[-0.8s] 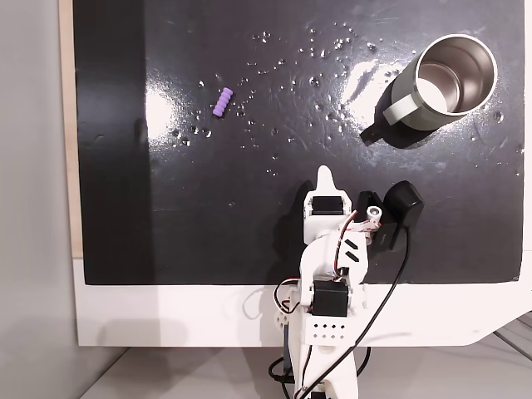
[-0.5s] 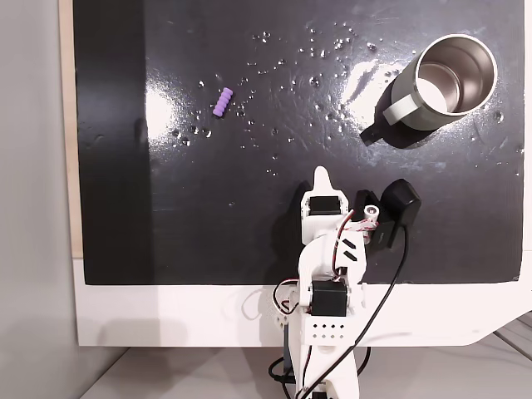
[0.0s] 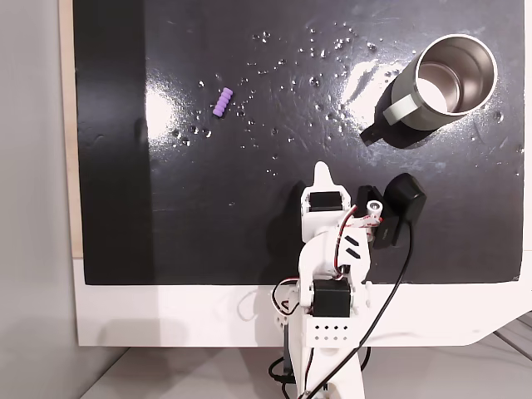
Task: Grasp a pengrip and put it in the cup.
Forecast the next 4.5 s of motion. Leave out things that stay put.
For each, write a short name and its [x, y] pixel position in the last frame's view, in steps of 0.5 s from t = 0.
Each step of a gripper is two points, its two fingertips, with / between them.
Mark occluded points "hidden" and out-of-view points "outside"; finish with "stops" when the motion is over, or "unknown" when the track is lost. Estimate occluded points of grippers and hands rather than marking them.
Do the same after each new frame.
gripper: [325, 169]/[325, 169] [280, 99]/[280, 98] [255, 93]/[249, 79] [236, 103]/[226, 85] [231, 116]/[223, 106] [234, 102]/[234, 101] [312, 53]/[311, 52] [483, 85]/[483, 84] [463, 86]/[463, 85] [460, 87]/[464, 55]

